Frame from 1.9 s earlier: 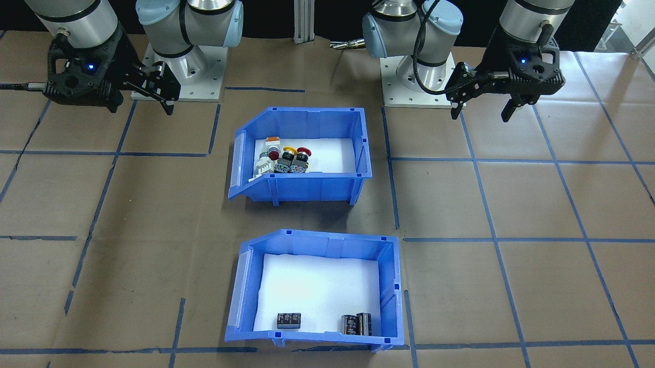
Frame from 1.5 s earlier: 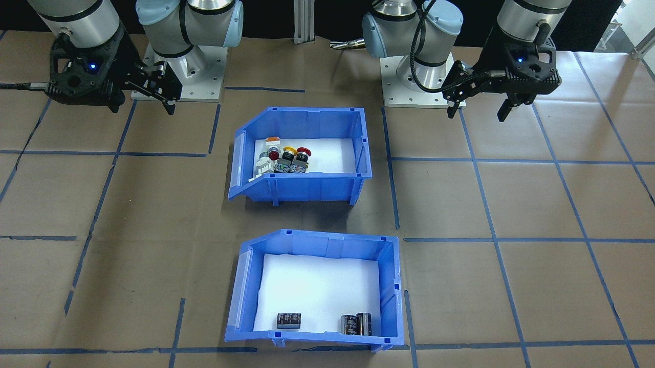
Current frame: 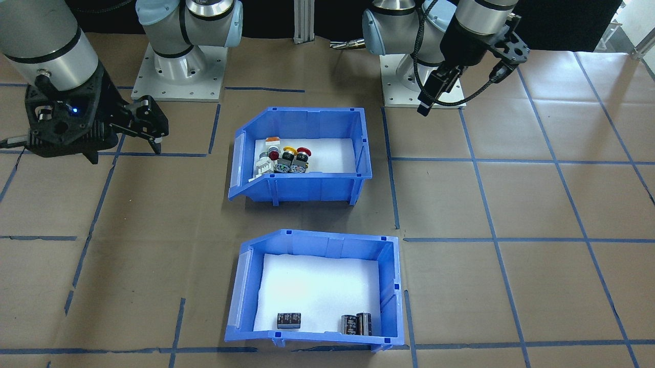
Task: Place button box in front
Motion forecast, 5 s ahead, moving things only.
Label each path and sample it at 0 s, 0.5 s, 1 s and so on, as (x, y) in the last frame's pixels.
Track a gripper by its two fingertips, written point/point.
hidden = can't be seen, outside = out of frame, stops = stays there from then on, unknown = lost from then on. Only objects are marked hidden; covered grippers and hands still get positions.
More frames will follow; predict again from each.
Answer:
left gripper: (159, 153)/(94, 164) (169, 171)/(104, 187) (174, 175)/(109, 195) (178, 176)/(114, 199) (180, 177)/(117, 201) (180, 177)/(117, 201) (180, 177)/(117, 201) (204, 201)/(158, 218) (242, 240)/(225, 246) (292, 250)/(283, 255) (338, 255)/(334, 261)
right gripper: (422, 114)/(428, 109) (377, 105)/(383, 101) (354, 107)/(359, 102) (335, 111)/(339, 106) (325, 115)/(329, 109) (325, 117)/(329, 112) (325, 120)/(329, 114) (324, 125)/(328, 118) (323, 131)/(327, 125) stops

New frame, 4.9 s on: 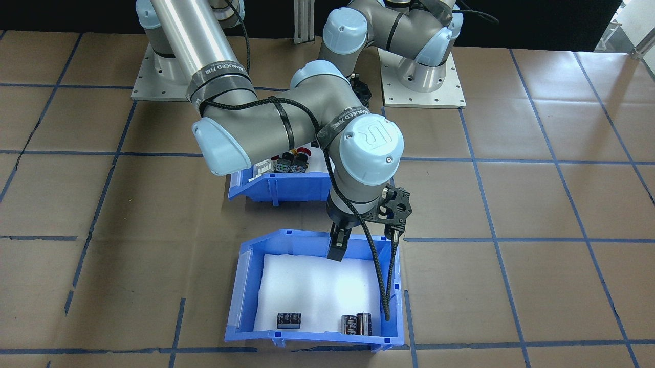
blue bin with push buttons: (302, 156) (314, 152) (326, 148) (356, 143) (387, 156) (410, 186) (434, 216) (390, 253) (338, 291) (302, 318) (301, 318)
blue bin with black capacitors: (315, 290) (315, 290) (315, 290) (306, 294) (258, 287) (178, 269) (98, 250) (86, 225) (81, 200) (81, 180) (93, 173)
left gripper: (338, 255)/(334, 261) (339, 259)/(336, 265) (341, 262)/(338, 269) (331, 260)/(328, 267) (277, 246)/(273, 253) (188, 225)/(182, 232) (99, 203)/(91, 211) (84, 178)/(76, 184) (78, 152)/(69, 158) (78, 132)/(69, 137) (94, 127)/(85, 132)
right gripper: (323, 132)/(326, 126) (332, 121)/(336, 115) (341, 110)/(345, 105) (371, 106)/(375, 101) (403, 121)/(408, 114) (428, 148)/(434, 142) (452, 176)/(459, 169) (410, 216)/(416, 208) (361, 256)/(365, 248) (328, 285)/(331, 277) (335, 284)/(338, 276)

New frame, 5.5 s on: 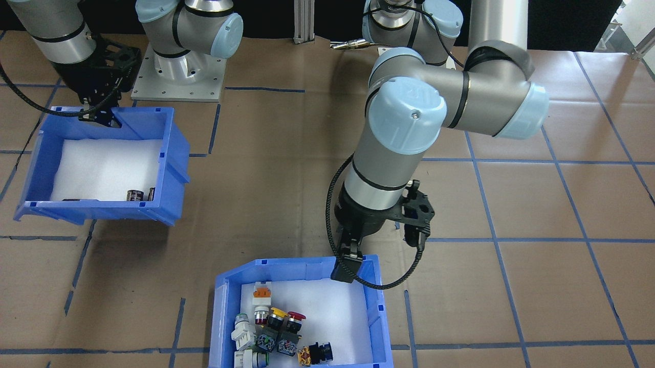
blue bin with black capacitors: (105, 166) (154, 162) (199, 160) (232, 162) (266, 164) stops
left gripper: (110, 122)/(101, 126) (162, 119)/(156, 123) (210, 118)/(206, 123) (244, 122)/(243, 128) (279, 126)/(279, 133) (282, 130)/(282, 136) (283, 133)/(283, 140) (259, 124)/(257, 131) (225, 132)/(205, 137) (190, 145)/(145, 149) (169, 153)/(109, 155)
right gripper: (342, 282)/(346, 275) (398, 215)/(404, 207) (437, 157)/(450, 151) (429, 126)/(462, 126) (421, 95)/(474, 101) stops

